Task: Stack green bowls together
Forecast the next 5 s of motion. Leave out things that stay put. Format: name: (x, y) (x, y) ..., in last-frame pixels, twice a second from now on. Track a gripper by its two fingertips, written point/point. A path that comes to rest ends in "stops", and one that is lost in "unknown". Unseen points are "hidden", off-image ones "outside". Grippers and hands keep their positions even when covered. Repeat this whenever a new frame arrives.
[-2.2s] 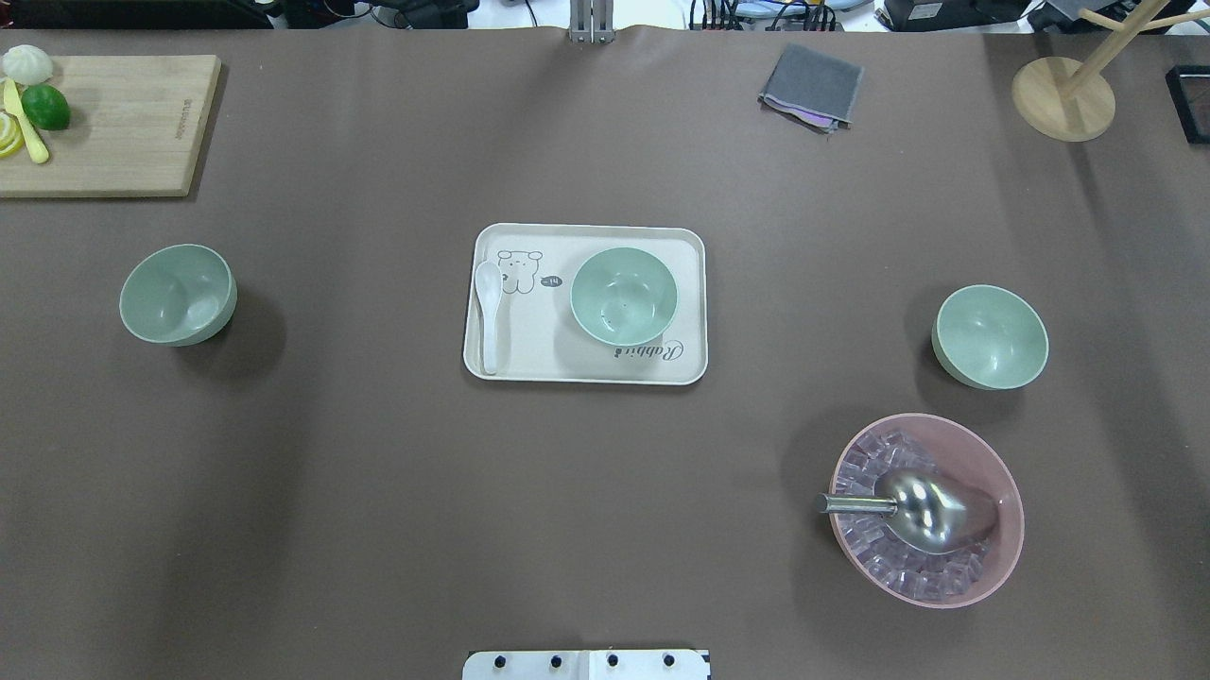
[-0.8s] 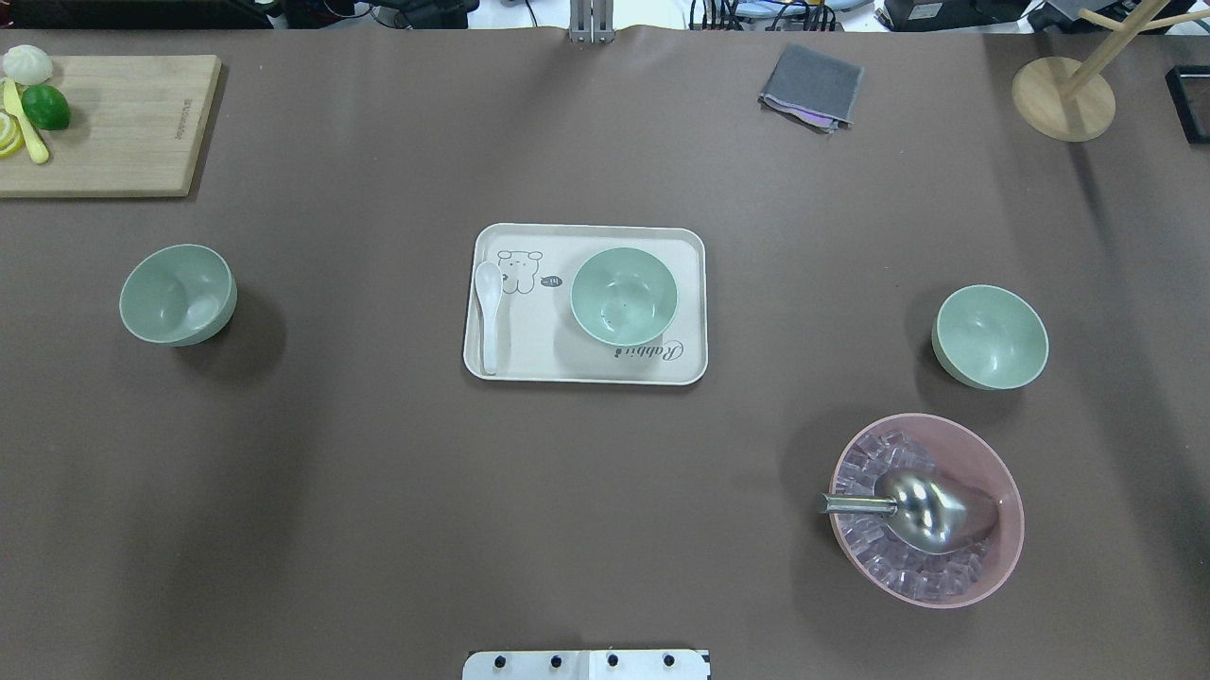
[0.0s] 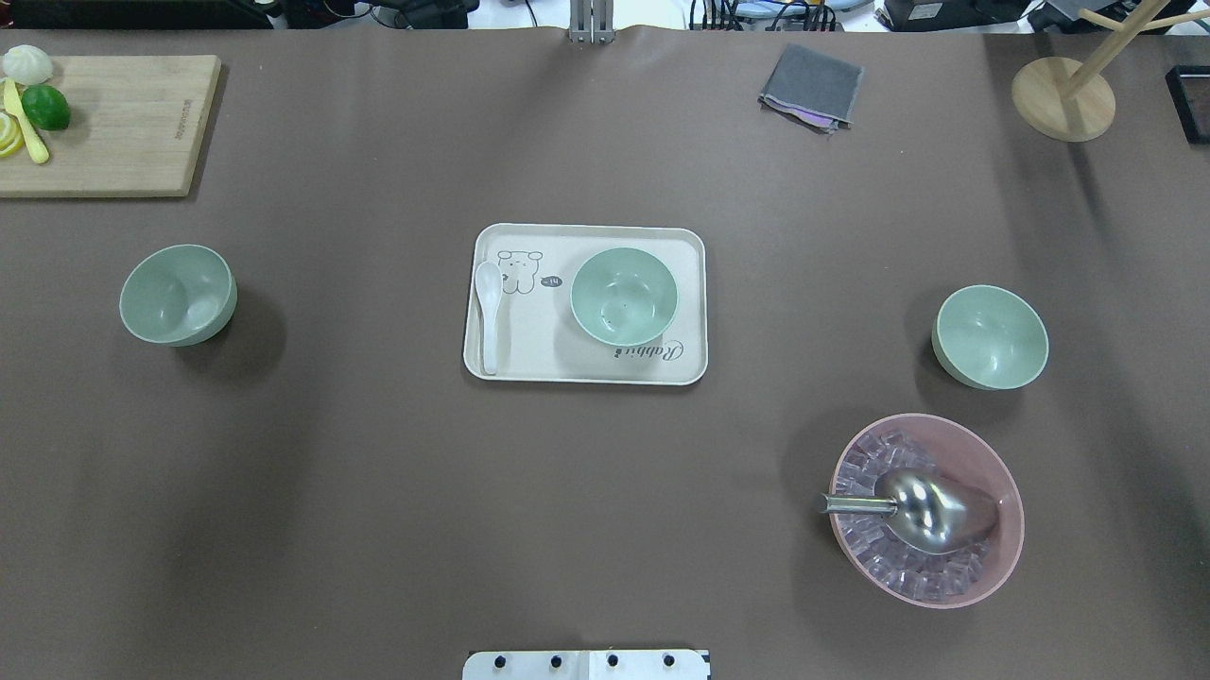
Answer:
green bowl: (178, 295) (178, 295) (178, 295) (178, 295) (178, 295) (178, 295) (178, 295) (179, 295) (189, 289) (238, 270) (357, 238)
robot's left gripper: outside outside outside (4, 276)/(78, 276) (71, 281)/(139, 285) (92, 287)/(149, 292) (108, 286)/(151, 291) (118, 287)/(147, 290) (137, 283)/(139, 284) (169, 259)/(172, 259) (296, 242)/(299, 241)
robot's right gripper: outside (1199, 278)/outside (1149, 284)/outside (1121, 290)/(1196, 280) stops

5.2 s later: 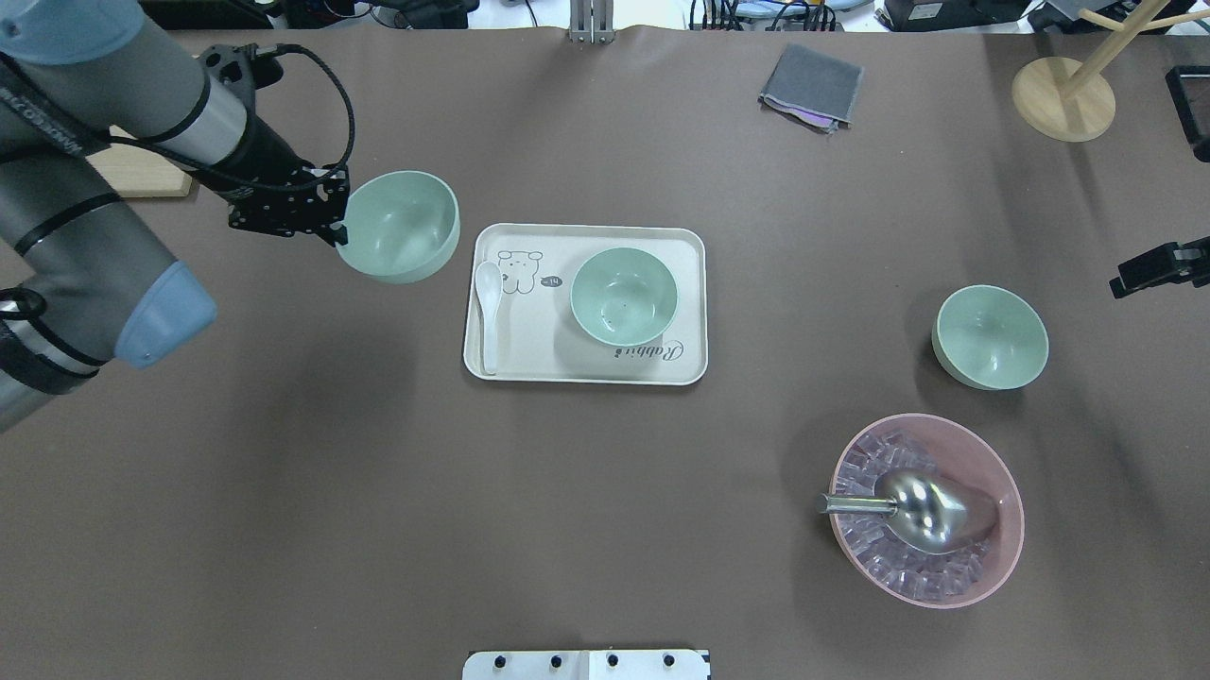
green bowl: (399, 227) (501, 230) (587, 241) (612, 256) (627, 272) (628, 284) (628, 286) stops
robot's left gripper: (337, 239)/(340, 238) (440, 249)/(443, 248) (529, 263)/(532, 262) (563, 277)/(565, 276) (571, 295)/(574, 293) (573, 304)/(575, 303) stops

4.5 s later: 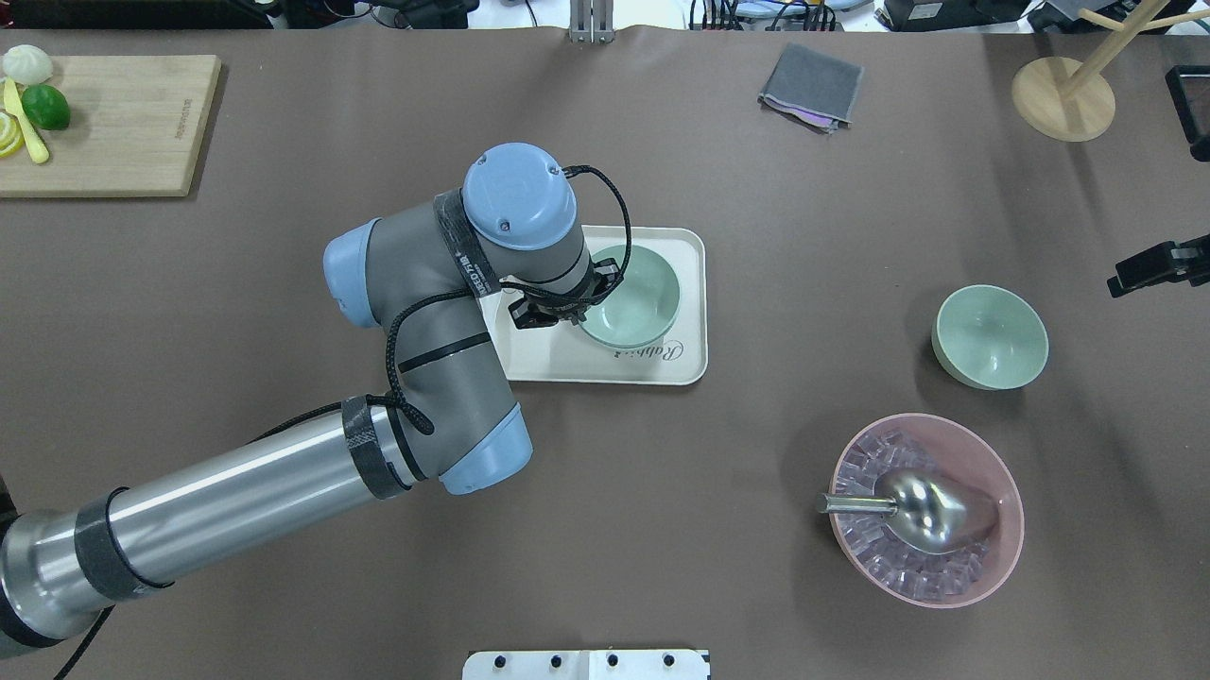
green bowl: (991, 338) (991, 338) (991, 338) (991, 338) (991, 338) (991, 338) (991, 338) (991, 338) (987, 338) (980, 335) (967, 326)
robot's left gripper: (574, 315)/(576, 314) (575, 312)/(579, 311) (550, 314)/(611, 288) (404, 305)/(478, 289) (194, 271)/(268, 271) (27, 259)/(98, 273) (4, 262)/(75, 278) stops
robot's right gripper: (1112, 288)/(1185, 277) (1112, 288)/(1185, 277) (1112, 287)/(1185, 276) (1110, 290)/(1184, 279) (1093, 300)/(1165, 293) (1045, 318)/(1116, 314) (1008, 329)/(1067, 327) (1006, 331)/(1049, 330) (1004, 328)/(1037, 327) (1018, 329)/(1026, 329) (1018, 325)/(1020, 325)

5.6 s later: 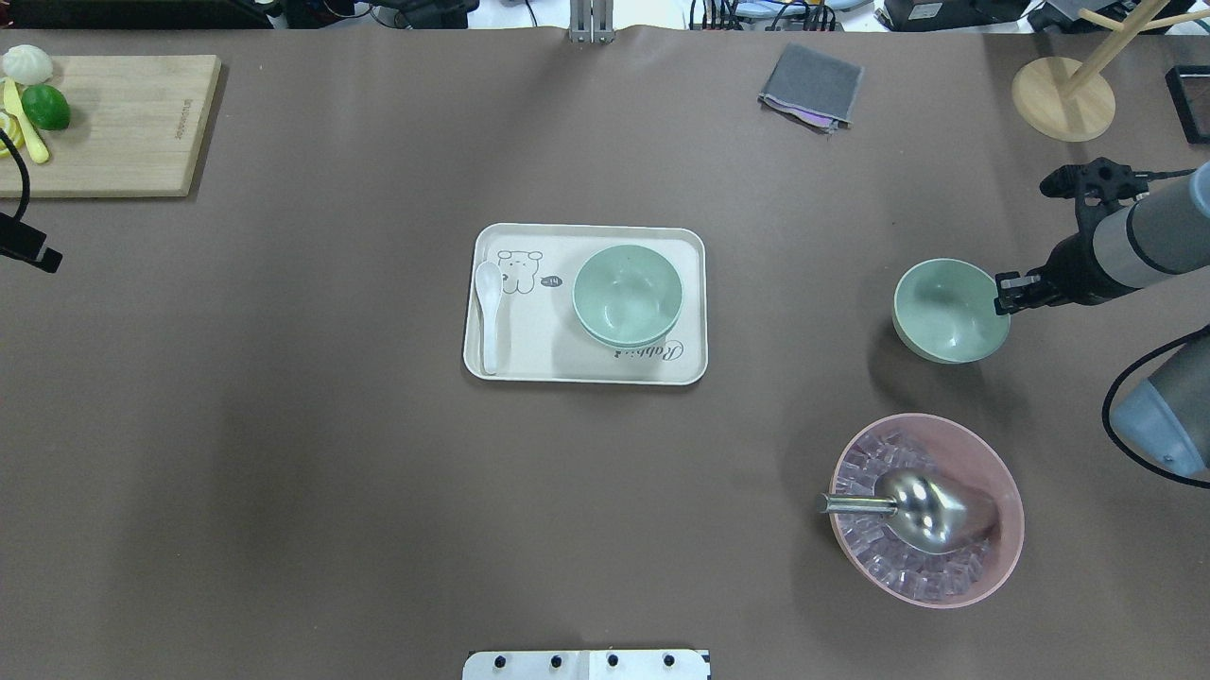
green bowl: (951, 312) (887, 255) (830, 229) (733, 231) (657, 246) (632, 266) (627, 280) (626, 288) stops
robot's left gripper: outside/(20, 256) outside outside outside outside stops
robot's right gripper: (986, 296)/(989, 296) (938, 257)/(941, 258) (862, 229)/(865, 230) (778, 234)/(782, 235) (716, 260)/(719, 262) (686, 282)/(689, 283) (682, 291)/(685, 292) (680, 298)/(683, 299) stops

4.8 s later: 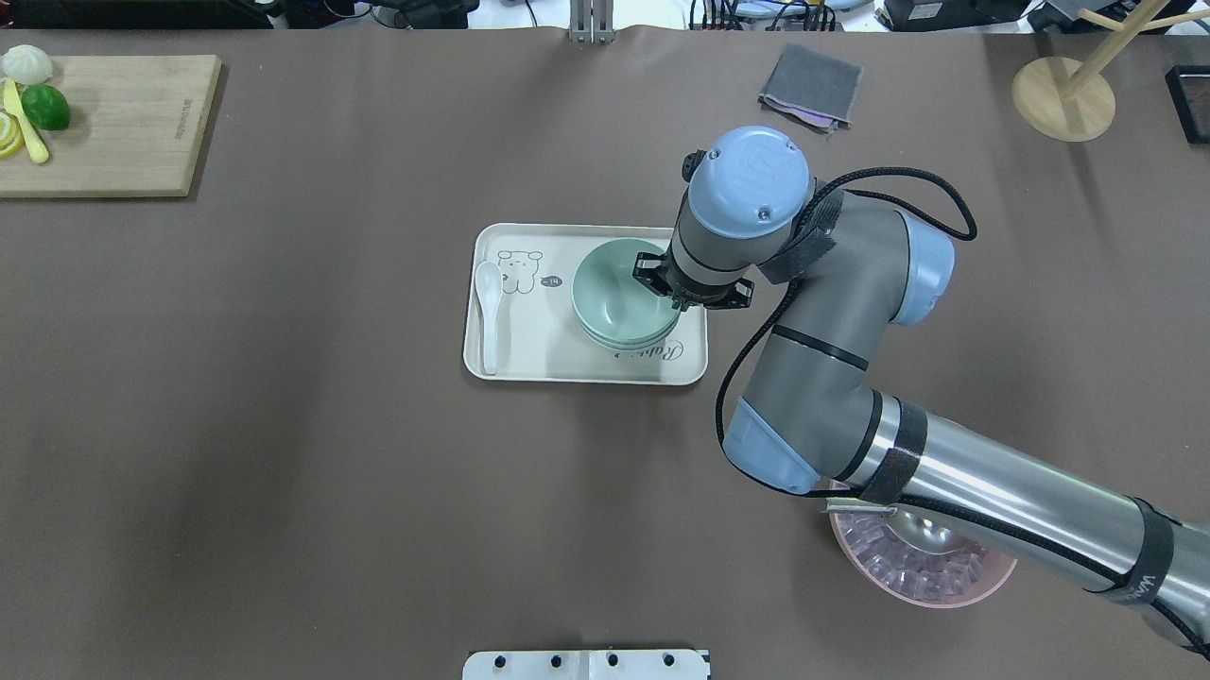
robot's right gripper: (681, 300)/(684, 301) (680, 302)/(683, 303) (673, 297)/(691, 301) (650, 289)/(717, 300) (680, 267)/(751, 280) (845, 202)/(920, 206) (1063, 220)/(1140, 210) outside outside outside outside

